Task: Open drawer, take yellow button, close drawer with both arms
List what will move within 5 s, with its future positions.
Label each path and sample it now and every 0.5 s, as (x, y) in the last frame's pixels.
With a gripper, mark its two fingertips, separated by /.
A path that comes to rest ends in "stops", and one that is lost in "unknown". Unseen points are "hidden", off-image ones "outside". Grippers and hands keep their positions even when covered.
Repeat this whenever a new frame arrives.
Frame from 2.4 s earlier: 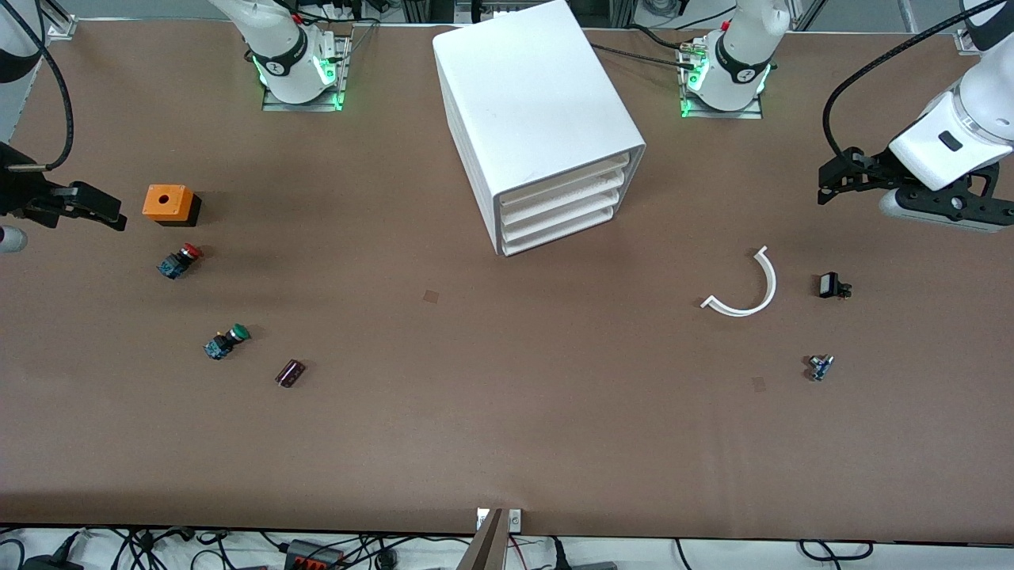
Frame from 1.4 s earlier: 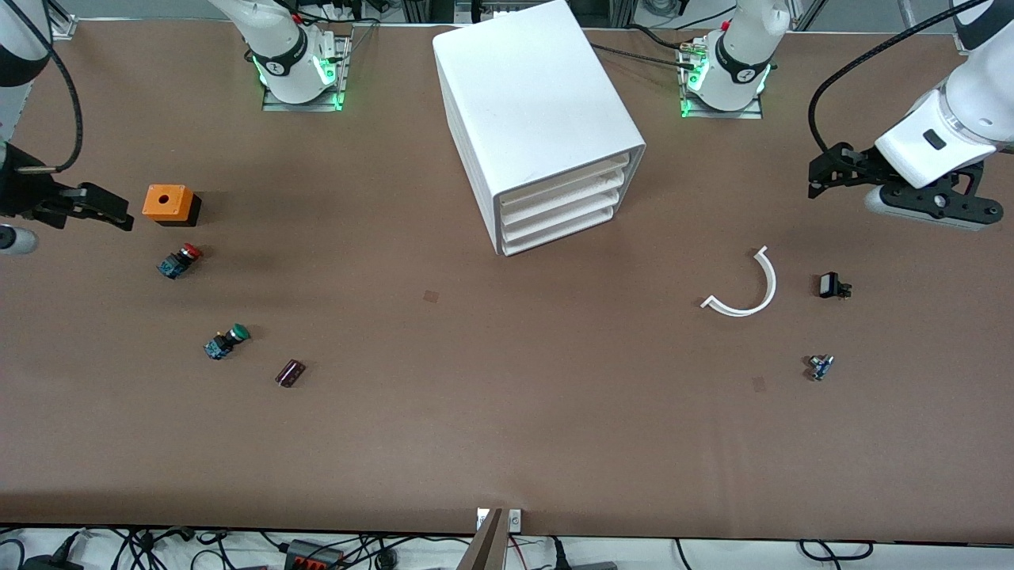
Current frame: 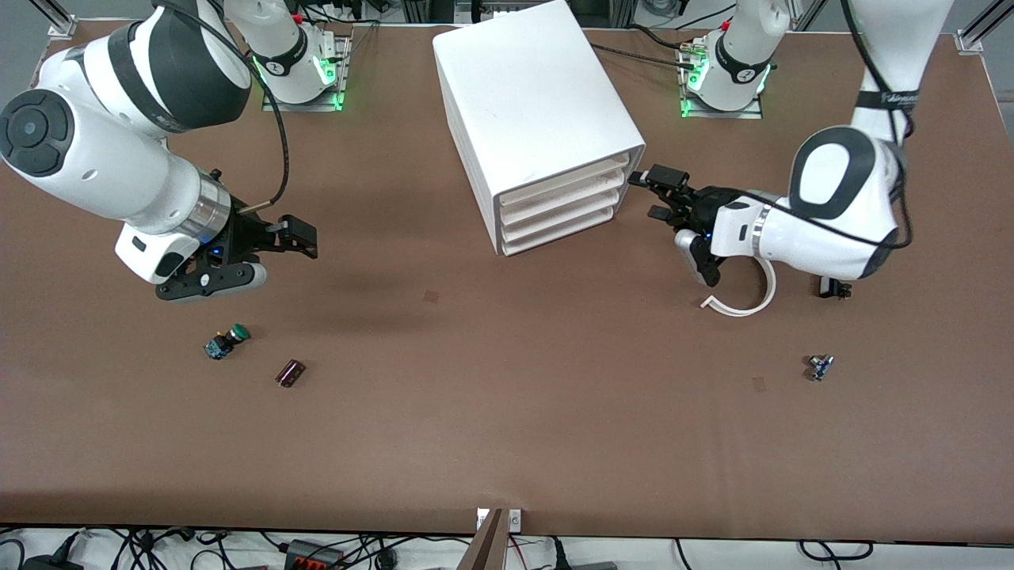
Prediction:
white drawer: (550, 131) (550, 131) (550, 131) (550, 132) (560, 156) (570, 180) (577, 197) stops
robot's left gripper: (630, 178)/(648, 209) (615, 177)/(625, 205) (605, 175)/(612, 193) (589, 167)/(594, 184) (586, 171)/(587, 176) (605, 205)/(606, 210) (623, 242)/(623, 249) (651, 229)/(661, 254) (708, 218)/(744, 243) (767, 235)/(819, 255) (784, 247)/(841, 265)
robot's right gripper: (258, 265)/(311, 254) (284, 268)/(338, 263) (282, 268)/(336, 264) (297, 269)/(350, 263) (332, 274)/(386, 269) (335, 278)/(388, 273) (387, 282)/(440, 274) (453, 268)/(507, 253) (527, 251)/(578, 236) (546, 240)/(596, 227) (554, 238)/(596, 227)

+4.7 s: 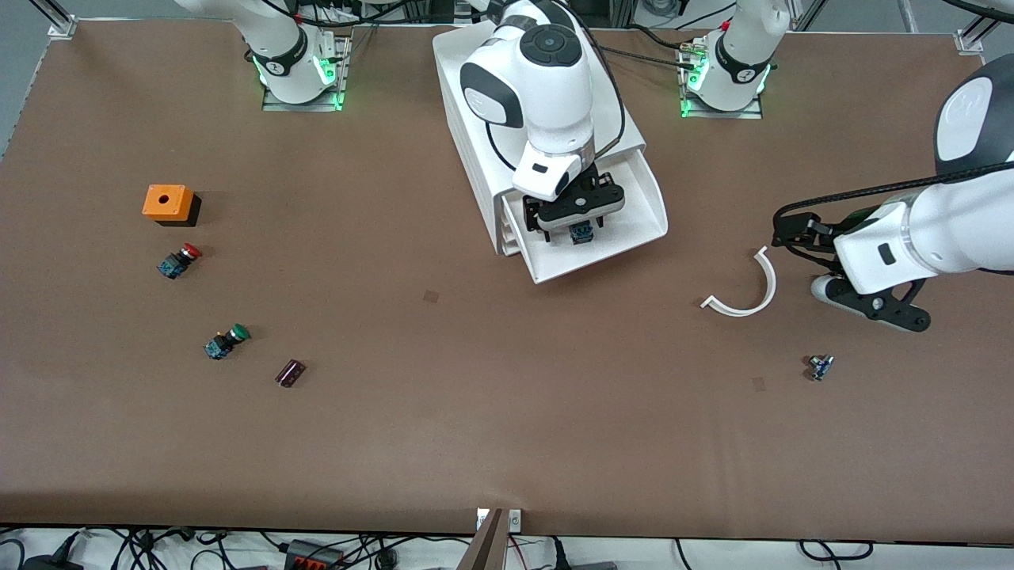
white drawer: (578, 201) (578, 201) (578, 201) (578, 201) (578, 201) (578, 201) (578, 201) (570, 181) (562, 163) (558, 150) (553, 138)
yellow push button: (578, 220) (578, 220) (578, 220) (582, 226) (508, 256) (432, 280) (353, 300) (332, 309) (336, 311) stops
robot's left gripper: (776, 240)/(830, 261) (782, 248)/(840, 263) (778, 250)/(836, 260) (777, 250)/(835, 260) (757, 255)/(813, 250) (661, 294)/(709, 285) (601, 281)/(646, 270) (576, 254)/(620, 244) (561, 224)/(606, 215) (554, 215)/(599, 206) (544, 201)/(589, 192)
robot's right gripper: (548, 240)/(597, 226) (558, 235)/(598, 225) (565, 235)/(598, 226) (574, 236)/(595, 231) (515, 262)/(539, 260) (374, 318)/(398, 316) (320, 320)/(342, 317) (319, 317)/(338, 314) (331, 321)/(349, 318) (316, 329)/(349, 322) (288, 324)/(336, 318)

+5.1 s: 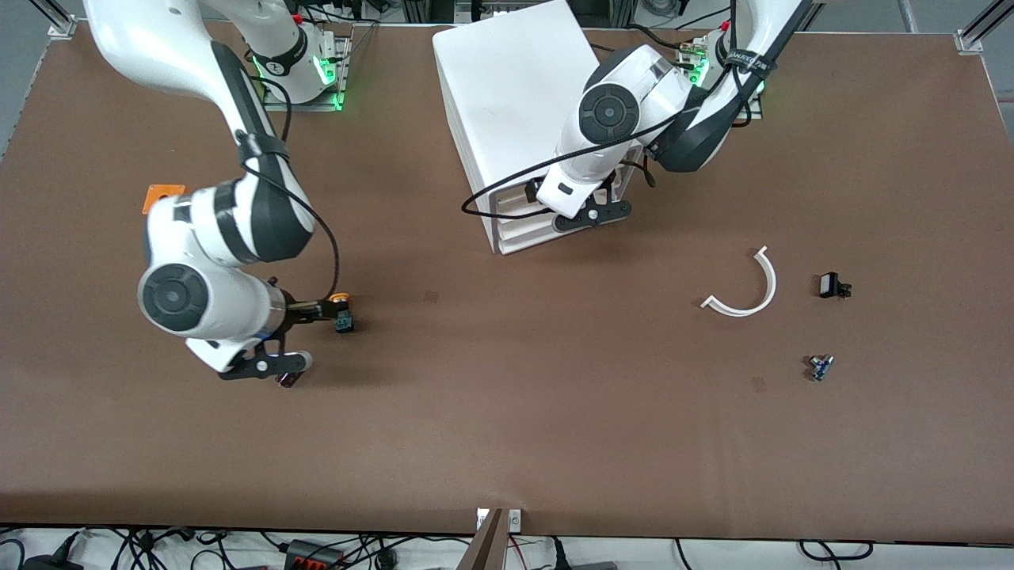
robot's left gripper: (542, 198)/(586, 188) (551, 206)/(595, 194) (645, 238)/(697, 230) (752, 245)/(813, 253) (827, 223)/(891, 236) (815, 213)/(878, 225) stops
robot's right gripper: (276, 320)/(325, 315) (195, 305)/(252, 305) (122, 293)/(182, 299) (55, 280)/(112, 291) outside/(61, 268) (19, 243)/(83, 249) (27, 221)/(91, 227) (30, 213)/(94, 219) stops

